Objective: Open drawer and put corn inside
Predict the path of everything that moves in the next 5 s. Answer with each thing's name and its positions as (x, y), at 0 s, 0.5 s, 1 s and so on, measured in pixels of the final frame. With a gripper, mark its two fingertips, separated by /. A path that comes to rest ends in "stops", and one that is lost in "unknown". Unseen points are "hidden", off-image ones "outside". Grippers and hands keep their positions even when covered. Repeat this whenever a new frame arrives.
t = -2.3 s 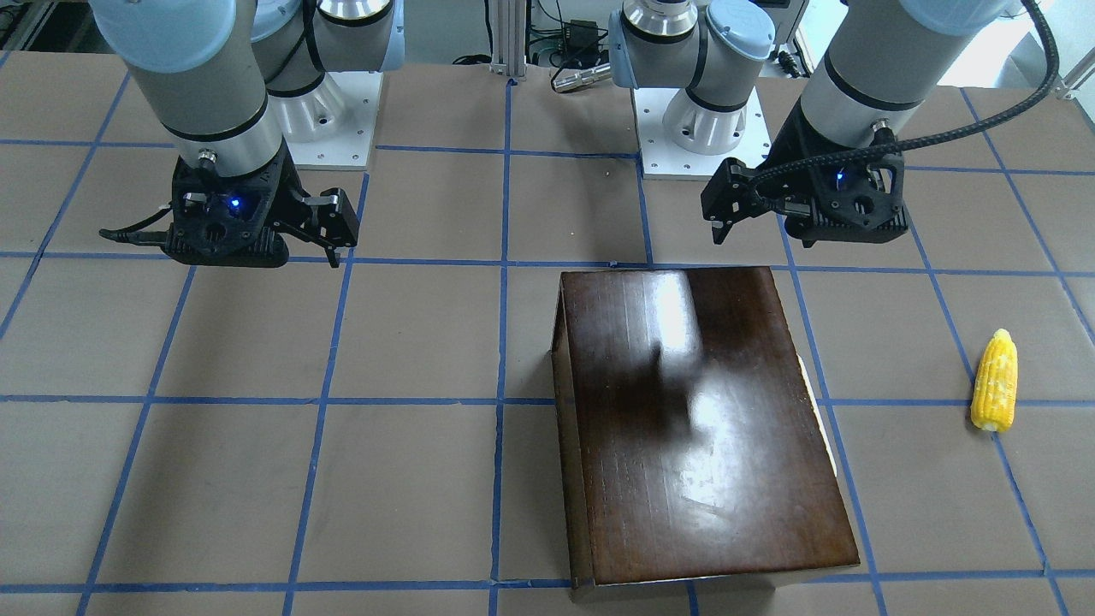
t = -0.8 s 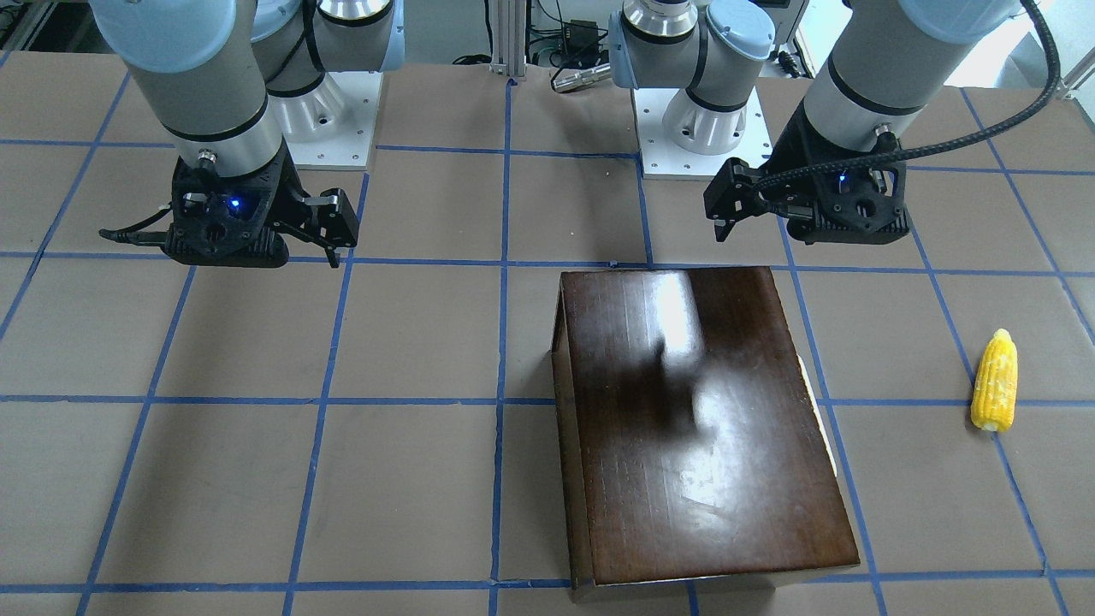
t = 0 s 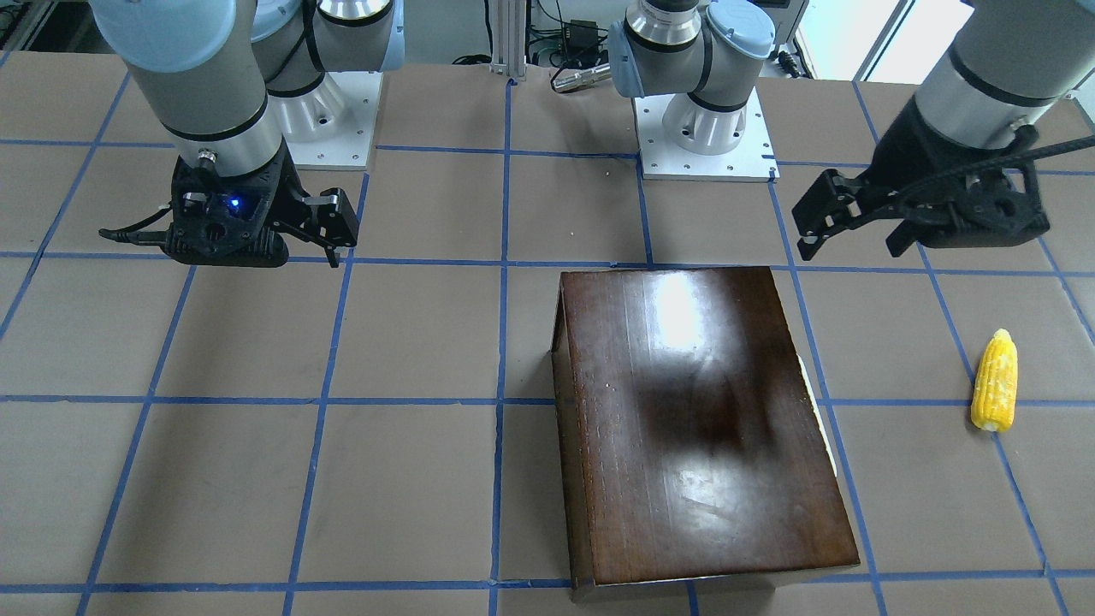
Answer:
wooden drawer with white handle: (801, 418) (801, 418) (801, 418) (801, 418) (801, 418) (801, 418) (801, 418) (804, 418) (809, 418) (814, 418) (823, 418)
robot's left gripper: (886, 252)/(805, 255) (994, 298)/(918, 291) (975, 377)/(909, 366) (919, 415)/(862, 402) (877, 437)/(824, 422) (855, 444)/(803, 427) (845, 447)/(795, 430) (852, 451)/(801, 432) (862, 456)/(811, 435) (875, 457)/(824, 434) (888, 456)/(838, 433)

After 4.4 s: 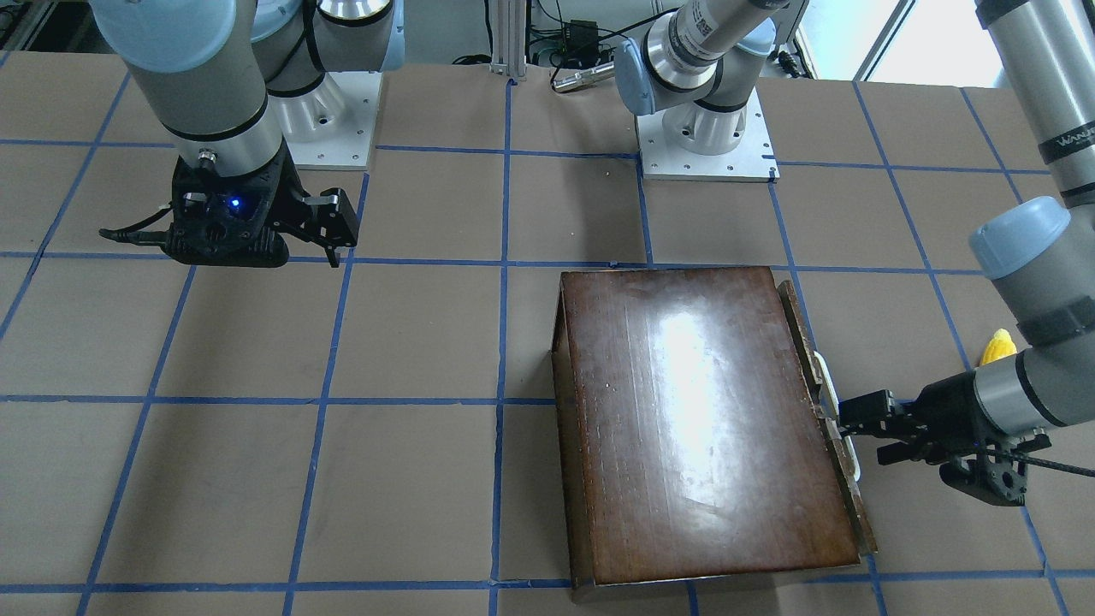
wooden drawer with white handle: (813, 418) (821, 418) (829, 418) (837, 418) (845, 418) (853, 417) (862, 416) stops
robot's left gripper: (872, 457)/(821, 435) (885, 456)/(835, 433) (898, 457)/(847, 434) (913, 458)/(863, 434) (929, 458)/(878, 433) (944, 455)/(894, 431) (954, 454)/(904, 429) (968, 452)/(916, 426) (992, 437)/(938, 411) (1078, 399)/(1018, 378) (1072, 400)/(1011, 377)

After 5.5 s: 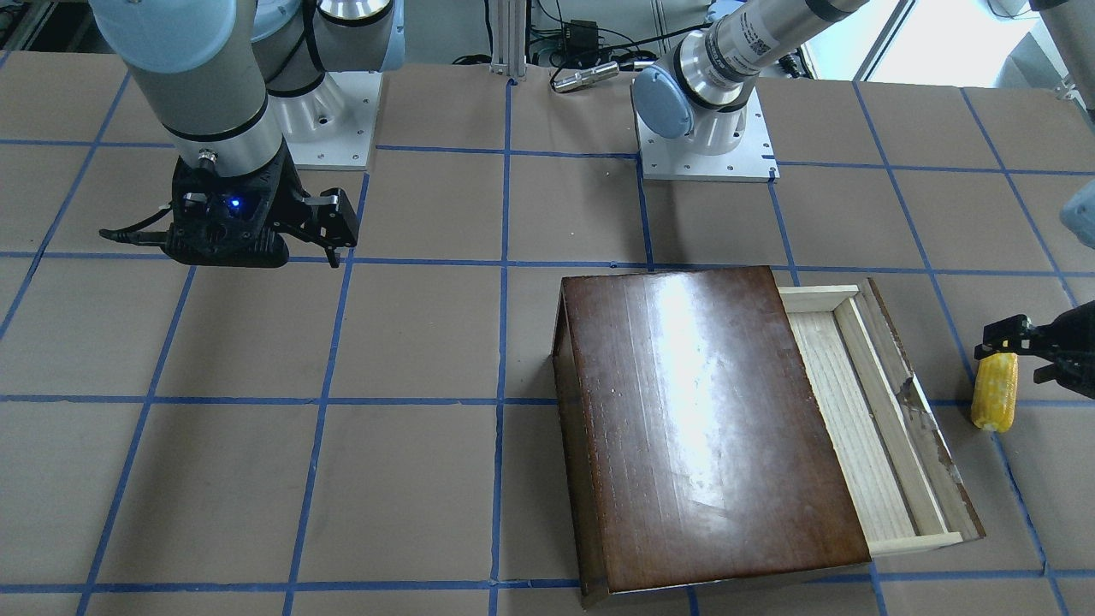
yellow corn cob: (994, 380) (998, 381) (1002, 383) (1024, 391) (1062, 405) (1061, 404) (1032, 392) (977, 403) (920, 415) (873, 424) (864, 424)
robot's left gripper: (1032, 379)/(977, 357) (1019, 379)/(965, 357) (1004, 380)/(972, 367) (1036, 390)/(1009, 380) (1072, 408)/(1045, 399) (1089, 384)/(1066, 379) (1023, 377)/(1000, 376) (915, 394)/(896, 396) (870, 411)/(852, 414) (860, 410)/(843, 412) (872, 406)/(833, 412)

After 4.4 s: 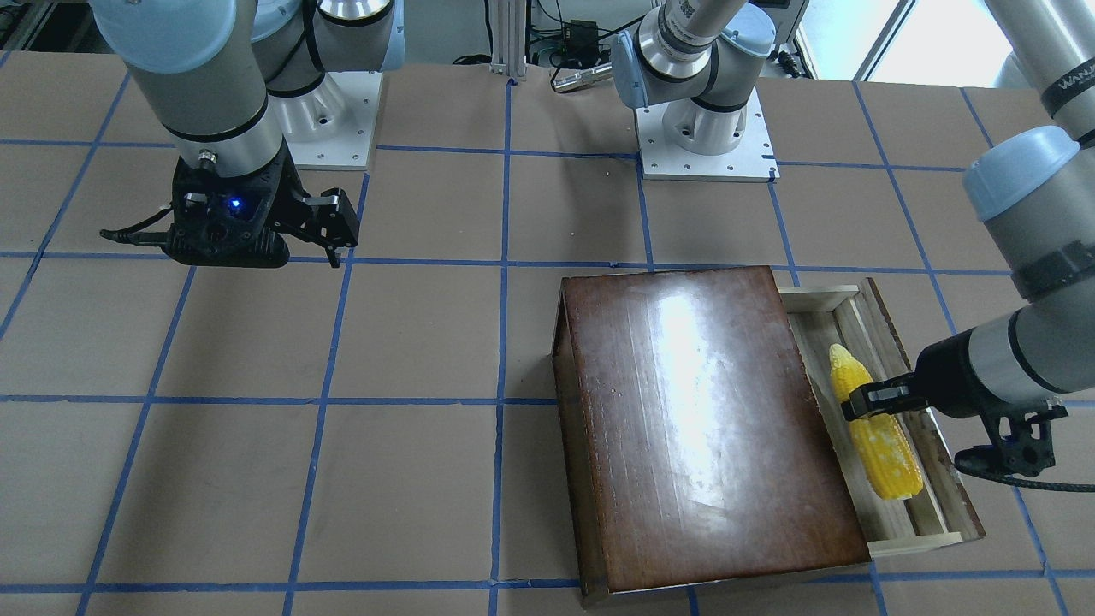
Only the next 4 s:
yellow corn cob: (874, 424) (866, 424) (857, 424) stops
robot's left gripper: (862, 410)/(844, 412) (868, 409)/(834, 414) (904, 391)/(842, 400) (935, 358)/(863, 364) (858, 300)/(773, 295) (792, 278)/(713, 275) (769, 262)/(692, 260) (765, 256)/(689, 253) (769, 251)/(691, 248)

